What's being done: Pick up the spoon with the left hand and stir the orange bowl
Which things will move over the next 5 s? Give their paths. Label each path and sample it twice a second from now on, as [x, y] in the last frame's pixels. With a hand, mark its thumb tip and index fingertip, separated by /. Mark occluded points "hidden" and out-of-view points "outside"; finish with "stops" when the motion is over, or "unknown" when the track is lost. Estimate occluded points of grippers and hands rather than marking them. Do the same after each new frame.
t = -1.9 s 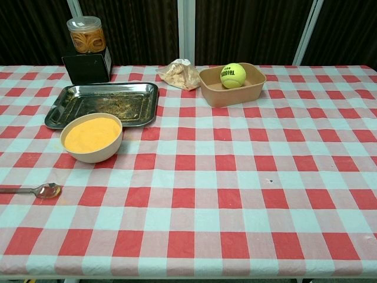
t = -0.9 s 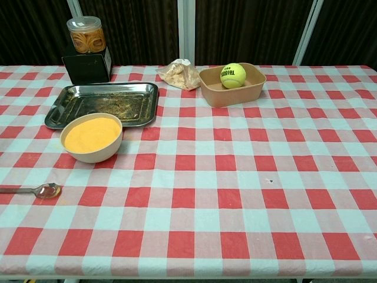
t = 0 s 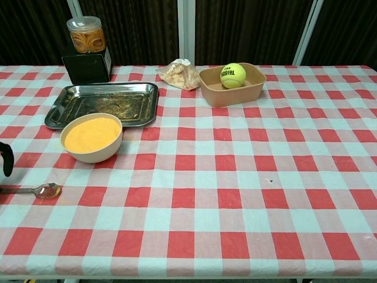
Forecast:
clear plastic spoon: [28, 190] [28, 190] [29, 190] [25, 154] [40, 123] [72, 122] [80, 129] [79, 131] stops
left robot hand: [1, 190]/[8, 175] [10, 198]/[15, 186] [15, 192]/[19, 184] [9, 154]/[14, 147] [24, 121]/[30, 114] [57, 120]/[62, 114] [64, 122]/[72, 115] [64, 124]/[73, 116] [61, 127]/[70, 119] [60, 129]/[68, 122] [60, 128]/[65, 122]

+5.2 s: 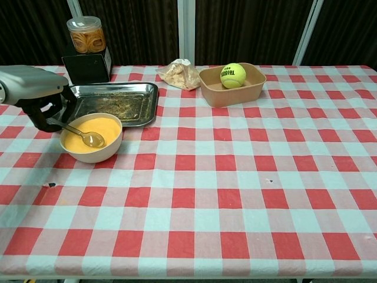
clear plastic spoon: [77, 131] [71, 118] [72, 112] [80, 123] [78, 121] [75, 116] [76, 117] [81, 126] [75, 119] [74, 106] [75, 101]
left robot hand: [60, 127]/[64, 121] [54, 111]/[58, 105] [54, 99]/[59, 93] [63, 112]/[69, 105] [61, 110]/[66, 104] [56, 105]/[62, 99] [57, 104]/[64, 99] [64, 116]/[71, 111] [57, 110]/[62, 104] [55, 96]/[60, 90] [57, 87]/[62, 81]

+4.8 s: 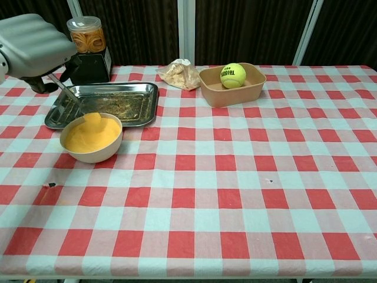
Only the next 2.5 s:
clear plastic spoon: [75, 98] [75, 104] [72, 100] [66, 103] [80, 88] [92, 87]
left robot hand: [57, 87]/[62, 80] [57, 89]/[63, 83] [53, 84]/[61, 78] [47, 86]/[54, 81] [61, 77]/[66, 70] [74, 84]/[78, 74]

